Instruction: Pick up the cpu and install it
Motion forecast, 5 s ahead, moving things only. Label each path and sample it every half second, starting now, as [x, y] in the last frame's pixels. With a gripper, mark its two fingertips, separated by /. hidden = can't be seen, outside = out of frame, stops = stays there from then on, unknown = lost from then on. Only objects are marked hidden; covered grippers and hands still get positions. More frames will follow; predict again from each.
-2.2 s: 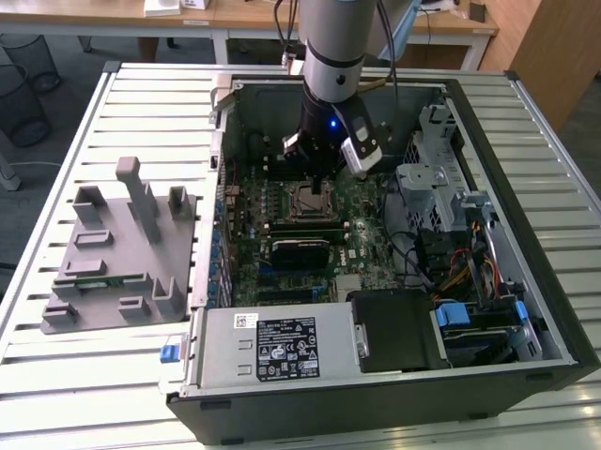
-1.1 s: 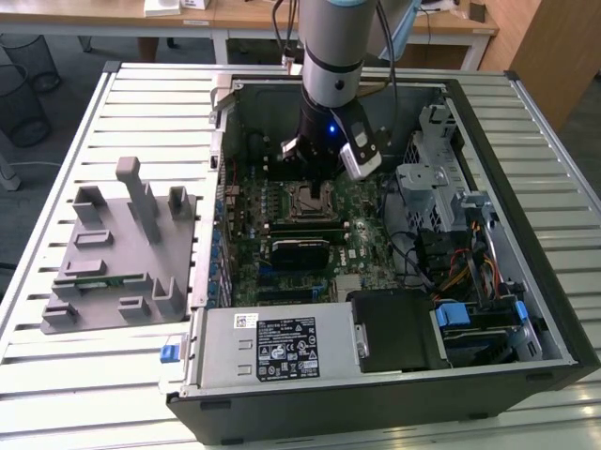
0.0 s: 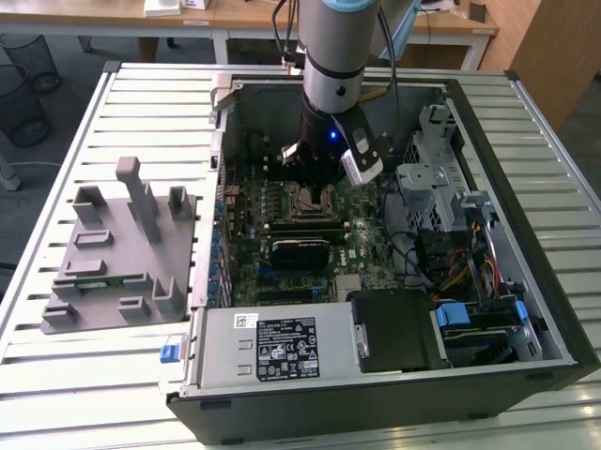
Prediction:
black robot gripper: [314, 203]/[318, 203] [316, 208]/[320, 208] [316, 210]/[320, 210] [315, 210]/[319, 210] [314, 210]/[318, 210] [312, 211]/[317, 211] [311, 211]/[316, 211] [311, 211]/[315, 211] stops

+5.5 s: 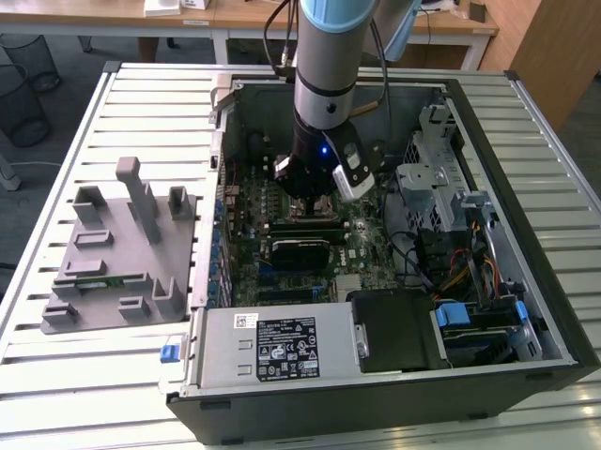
black robot gripper: [307, 215]/[312, 215] [307, 216]/[312, 216] [307, 216]/[312, 216] [307, 216]/[311, 216] [306, 217]/[311, 217] [305, 218]/[309, 218] [302, 219]/[307, 219] [300, 220]/[305, 220] [298, 221]/[303, 221] [297, 221]/[301, 221] [294, 223]/[299, 223]

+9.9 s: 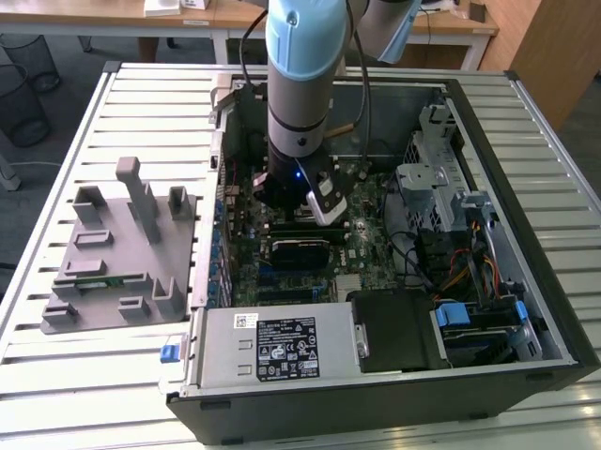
black robot gripper: [287, 220]/[292, 220] [287, 218]/[292, 218] [287, 217]/[292, 217] [287, 217]/[292, 217] [293, 218]/[298, 218] [299, 218]/[303, 218] [303, 218]/[308, 218] [302, 219]/[307, 219] stops

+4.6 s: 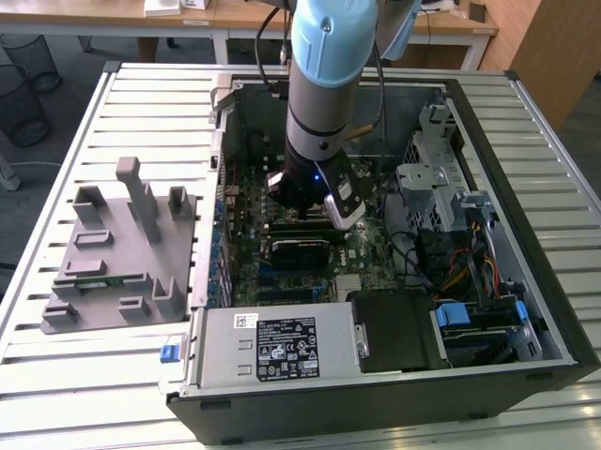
black robot gripper: [300, 219]/[305, 219] [298, 219]/[302, 219] [295, 219]/[299, 219] [293, 220]/[298, 220] [293, 221]/[298, 221] [292, 221]/[297, 221] stops

